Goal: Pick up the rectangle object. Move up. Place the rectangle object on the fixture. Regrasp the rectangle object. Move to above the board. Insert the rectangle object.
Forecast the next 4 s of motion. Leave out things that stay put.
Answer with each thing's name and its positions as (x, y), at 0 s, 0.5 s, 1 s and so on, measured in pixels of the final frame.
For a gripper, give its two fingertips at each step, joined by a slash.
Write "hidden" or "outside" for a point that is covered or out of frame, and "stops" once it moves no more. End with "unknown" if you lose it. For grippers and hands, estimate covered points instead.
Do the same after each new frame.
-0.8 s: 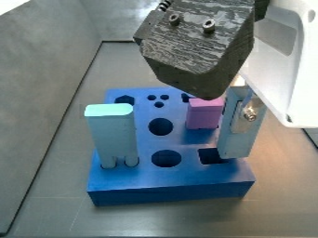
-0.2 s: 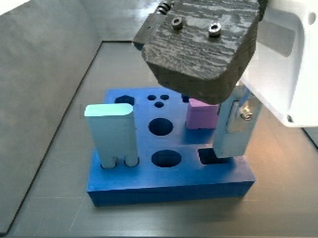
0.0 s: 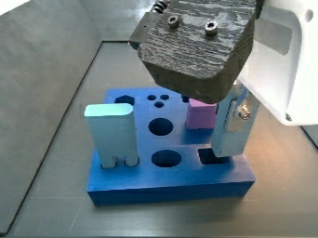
light blue rectangular block: (235, 119) (232, 124) (228, 125) (226, 126) (216, 126) (207, 131) (203, 136) (203, 140) (205, 142)
blue board with holes: (169, 144) (169, 144) (169, 144) (168, 144) (168, 142) (162, 141) (158, 143) stops
light blue two-pronged peg: (113, 134) (113, 134) (113, 134) (113, 134) (113, 133) (106, 131) (101, 133) stops
purple peg: (205, 113) (205, 113) (204, 112) (204, 112) (203, 111) (198, 112) (194, 113) hidden hidden
gripper: (235, 129)/(223, 113) (233, 135)/(221, 118) (230, 136)/(220, 119) (225, 138)/(217, 120) (214, 137)/(207, 120) (202, 144)/(196, 126) (200, 155)/(193, 135) (199, 158)/(193, 137) (200, 164)/(195, 144)

